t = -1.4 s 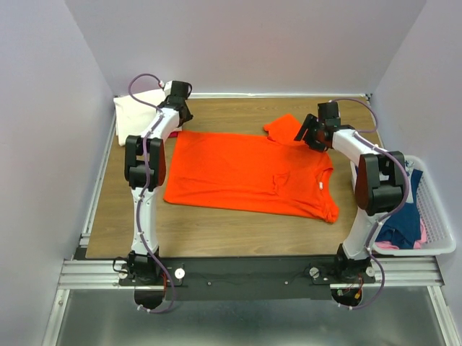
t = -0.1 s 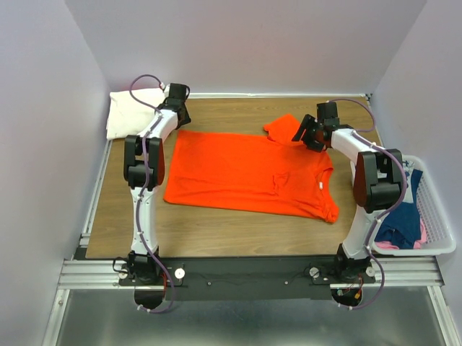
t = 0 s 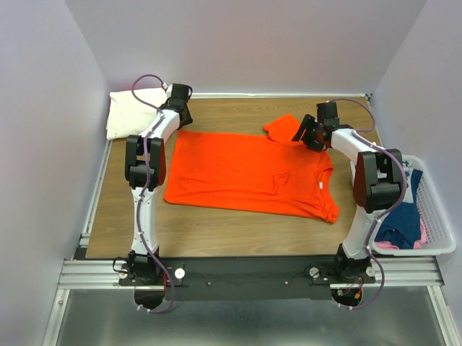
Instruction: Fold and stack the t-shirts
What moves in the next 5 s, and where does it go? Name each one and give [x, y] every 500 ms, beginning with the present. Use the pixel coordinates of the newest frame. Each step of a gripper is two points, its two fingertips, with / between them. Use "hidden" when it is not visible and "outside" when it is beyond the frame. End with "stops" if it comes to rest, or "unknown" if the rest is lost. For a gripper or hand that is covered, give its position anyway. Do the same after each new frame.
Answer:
robot's left gripper: [177, 125]/[184, 123] [177, 128]/[183, 126] [178, 130]/[183, 128] [181, 131]/[181, 131] [176, 130]/[176, 130] [174, 130]/[174, 130] [174, 130]/[174, 130] [174, 130]/[174, 130] [175, 130]/[175, 130] [176, 131]/[176, 131] [174, 124]/[174, 124]
robot's right gripper: [293, 140]/[305, 147] [293, 140]/[305, 147] [293, 140]/[305, 147] [293, 138]/[305, 145] [297, 125]/[310, 130] [298, 123]/[307, 126] [300, 129]/[309, 131] [289, 118]/[300, 121] [282, 123]/[289, 124] [290, 122]/[290, 122] [297, 115]/[297, 115]

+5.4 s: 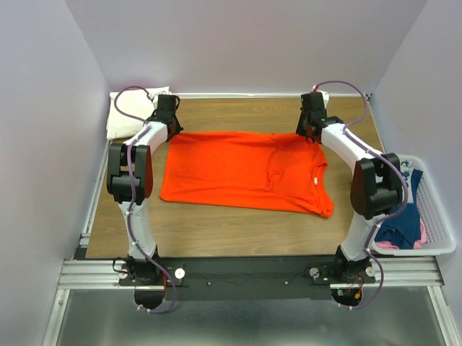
orange t-shirt: [246, 172] [246, 177] [246, 180] stops
robot's left gripper: [173, 131]/[173, 131] [172, 139]/[172, 139] [171, 143]/[171, 143] [171, 150]/[171, 150] [171, 154]/[171, 154] [173, 161]/[173, 161] [173, 164]/[173, 164] [168, 165]/[171, 163] [168, 160]/[172, 158] [175, 154]/[179, 152] [178, 154]/[182, 152]
robot's right gripper: [303, 131]/[303, 131] [306, 151]/[306, 151] [309, 154]/[309, 154] [311, 164]/[311, 164] [311, 168]/[311, 168] [310, 177]/[310, 177] [306, 178]/[312, 181] [306, 177]/[313, 180] [300, 164]/[306, 166] [284, 164]/[291, 165] [283, 164]/[286, 165]

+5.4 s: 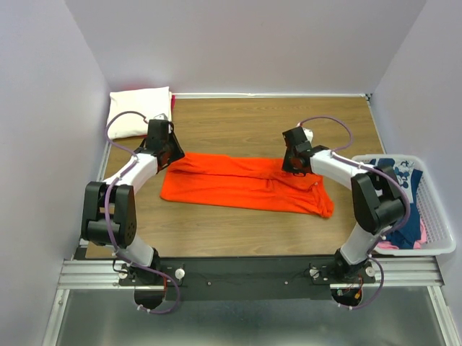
robot's left gripper: [179, 155]/[184, 153] [182, 158]/[186, 156] [180, 168]/[184, 166] [180, 159]/[184, 157] [242, 146]/[251, 148] [282, 173]/[290, 178] [281, 180]/[288, 185] [282, 183]/[284, 184] [281, 183]/[281, 183] [275, 179]/[275, 179] [272, 180]/[272, 180]
robot's right gripper: [287, 169]/[287, 169] [284, 179]/[284, 179] [283, 189]/[283, 189] [282, 183]/[289, 185] [309, 163]/[317, 166] [309, 169]/[315, 172] [307, 170]/[314, 173] [307, 171]/[313, 174] [307, 175]/[310, 176] [307, 174]/[308, 175] [306, 179]/[307, 180]

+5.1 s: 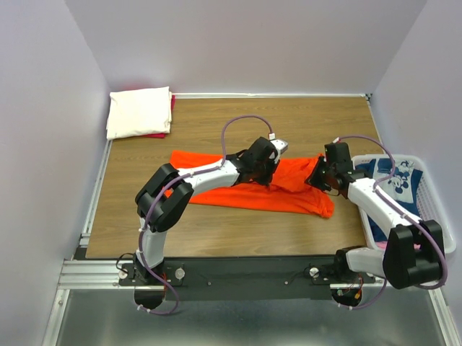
orange t-shirt: [247, 183] [247, 183] [247, 183] [247, 183] [247, 184] [247, 184] [247, 184] [248, 182] [249, 181] [249, 176] [250, 172]
robot's left gripper: [271, 181]/[271, 181] [269, 184]/[269, 184] [267, 186]/[267, 186] [267, 187]/[267, 187] [266, 188]/[266, 188] [266, 188]/[266, 188] [261, 181]/[265, 184] [231, 172]/[235, 174] [229, 190]/[232, 192] [247, 198]/[250, 199] [255, 172]/[260, 173]
robot's right gripper: [307, 181]/[308, 182] [309, 186]/[312, 188] [308, 185]/[312, 187] [313, 185]/[313, 185] [315, 190]/[315, 190] [316, 192]/[316, 192] [315, 187]/[321, 191] [301, 172]/[307, 175] [297, 176]/[302, 179] [281, 137]/[287, 139] [269, 121]/[279, 124]

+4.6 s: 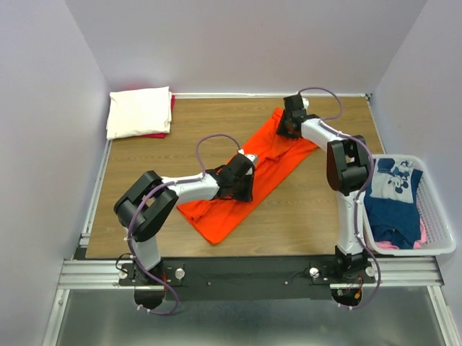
orange t-shirt: [249, 174] [250, 172] [250, 172] [259, 172] [266, 170] [266, 170] [266, 170] [266, 170] [266, 170] [267, 172] [267, 174]
robot's left gripper: [250, 198]/[253, 199] [252, 171]/[257, 172] [228, 191]/[231, 192] [240, 197]/[243, 197] [259, 197]/[263, 199] [245, 179]/[249, 180] [230, 213]/[236, 214] [228, 224]/[237, 225] [233, 229]/[236, 229] [237, 233]/[237, 233] [237, 241]/[237, 241]
robot's right gripper: [279, 134]/[285, 136] [269, 120]/[280, 123] [275, 129]/[286, 132] [273, 130]/[284, 132] [267, 119]/[279, 121] [275, 108]/[291, 111] [282, 187]/[294, 191] [280, 211]/[290, 214] [286, 226]/[295, 229] [287, 236]/[290, 238] [293, 241]/[293, 241]

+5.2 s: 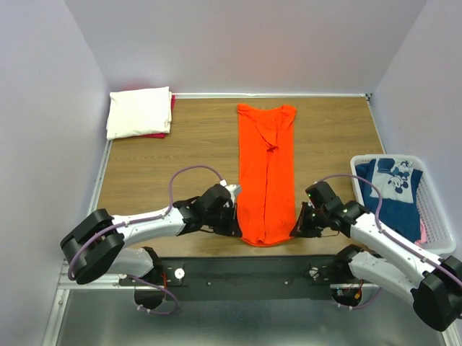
orange t-shirt: [267, 175] [266, 161] [267, 153] [267, 150] stops
robot's left gripper: [242, 235]/[242, 235] [250, 195]/[250, 195] [254, 163]/[254, 163] [248, 152]/[248, 152] [239, 150]/[247, 149] [237, 154]/[239, 154] [239, 178]/[239, 178] stops
robot's right gripper: [291, 234]/[291, 234] [288, 192]/[288, 192] [285, 165]/[285, 165] [291, 153]/[291, 153] [285, 144]/[296, 148] [283, 145]/[289, 147] [251, 149]/[257, 150] [244, 148]/[249, 149] [245, 143]/[250, 144] [245, 155]/[250, 155] [241, 145]/[247, 145]

